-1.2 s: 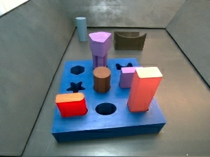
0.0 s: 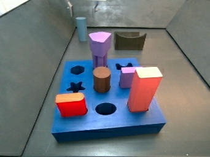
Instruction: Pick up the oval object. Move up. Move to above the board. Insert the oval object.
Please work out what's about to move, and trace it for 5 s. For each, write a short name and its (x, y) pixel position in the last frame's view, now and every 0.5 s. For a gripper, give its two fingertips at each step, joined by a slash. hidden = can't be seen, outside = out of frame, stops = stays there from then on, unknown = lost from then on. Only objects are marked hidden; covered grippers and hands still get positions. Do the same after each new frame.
light blue oval peg: (82, 29) (82, 29) (80, 29) (79, 29) (78, 27) (78, 24) (78, 20) (79, 11) (80, 3) hidden hidden
gripper: (94, 17)/(75, 16) (88, 23)/(69, 23) (89, 28)/(71, 29) (84, 28)/(76, 28) (84, 28)/(76, 28) (83, 27)/(75, 27) (82, 19)/(74, 19) (84, 10)/(75, 11) (86, 0)/(76, 1) outside outside

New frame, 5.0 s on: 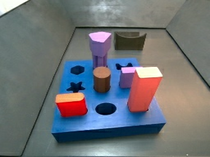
light blue oval peg: hidden hidden hidden hidden hidden (87, 14) (96, 48) (99, 71) (99, 86) (102, 91) (104, 94)
gripper: outside outside outside outside outside (101, 7)/(76, 8) (114, 51)/(91, 52) (111, 72)/(89, 73) (111, 87)/(91, 88) (113, 94)/(93, 95) (114, 93)/(96, 94)

